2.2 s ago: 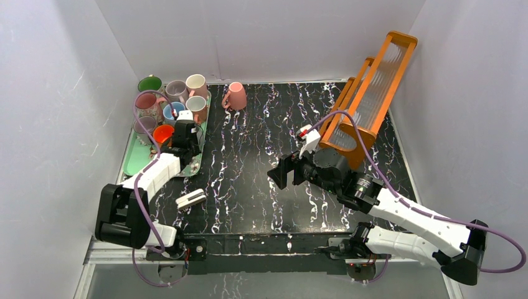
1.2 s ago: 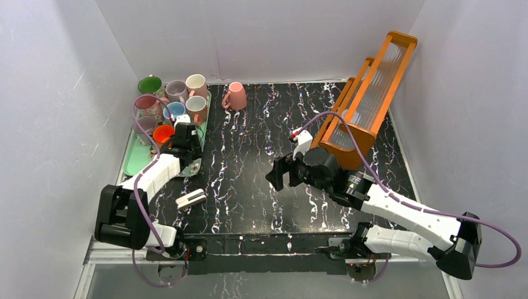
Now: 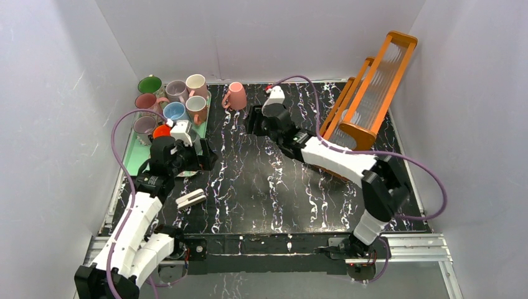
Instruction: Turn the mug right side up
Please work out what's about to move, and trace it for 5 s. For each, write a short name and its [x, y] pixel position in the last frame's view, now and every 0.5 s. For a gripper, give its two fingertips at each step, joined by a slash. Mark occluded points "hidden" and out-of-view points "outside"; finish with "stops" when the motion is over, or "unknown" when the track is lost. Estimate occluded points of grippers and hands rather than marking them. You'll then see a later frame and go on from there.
salmon pink mug: [235, 97] [235, 97] [235, 97] [235, 96] [235, 95] [235, 94] [235, 94] [236, 93] [238, 99] [238, 118] [240, 137]
robot's left gripper: [196, 155]/[217, 157] [187, 151]/[210, 154] [187, 152]/[210, 155] [190, 153]/[212, 156] [194, 153]/[215, 156] [195, 154]/[217, 157] [196, 155]/[217, 158] [196, 155]/[217, 158] [195, 155]/[217, 159] [188, 155]/[211, 157] [183, 154]/[206, 155]
robot's right gripper: [243, 121]/[256, 121] [226, 103]/[237, 105] [221, 100]/[230, 104] [225, 97]/[234, 101] [223, 97]/[231, 101] [221, 92]/[229, 95] [225, 95]/[229, 97] [226, 95]/[228, 95] [229, 100]/[229, 100] [232, 122]/[232, 122] [233, 149]/[233, 149]

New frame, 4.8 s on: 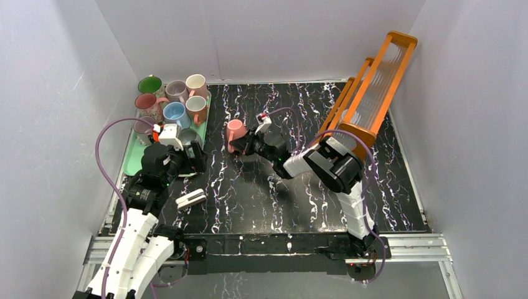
salmon pink mug: [237, 134] [246, 143] [255, 152] [254, 153] [252, 153] [252, 151] [253, 153] [249, 136] [235, 128] [229, 124] [224, 122]
robot's left gripper: [184, 154]/[208, 156] [182, 154]/[206, 155] [183, 154]/[206, 155] [183, 154]/[207, 155] [183, 153]/[207, 155] [184, 153]/[207, 155] [185, 155]/[208, 156] [207, 154]/[223, 153] [221, 148]/[227, 149] [223, 141]/[225, 143] [225, 141]/[226, 142]
robot's right gripper: [231, 141]/[231, 141] [244, 156]/[245, 156] [252, 157]/[258, 157] [251, 152]/[263, 154] [250, 152]/[260, 151] [254, 151]/[257, 151] [256, 156]/[259, 156] [255, 143]/[258, 143] [245, 137]/[246, 137] [239, 134]/[240, 134] [236, 133]/[236, 134]

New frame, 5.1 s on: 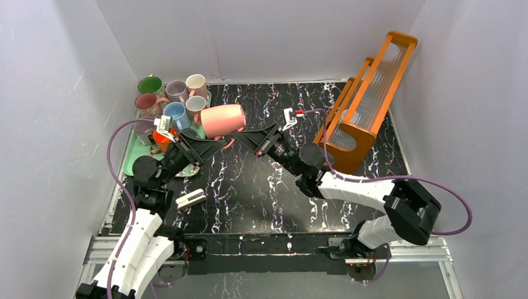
salmon pink mug: [223, 121] [217, 123] [211, 125] [193, 129] [158, 135] [147, 139] [136, 142] hidden hidden hidden [138, 153]
robot's left gripper: [225, 142]/[226, 143] [224, 144]/[224, 144] [219, 144]/[220, 144] [189, 143]/[190, 143] [162, 148]/[164, 148] [151, 146]/[153, 145] [140, 151]/[141, 150] [147, 161]/[148, 160] [141, 160]/[149, 152] [161, 141]/[180, 128] [216, 144]/[232, 146]
robot's right gripper: [233, 133]/[234, 133] [232, 135]/[232, 135] [243, 142]/[248, 143] [254, 154]/[267, 154] [265, 159]/[280, 158] [267, 162]/[282, 161] [266, 164]/[281, 163] [269, 162]/[284, 160] [265, 160]/[283, 157] [268, 153]/[289, 149] [269, 158]/[291, 154]

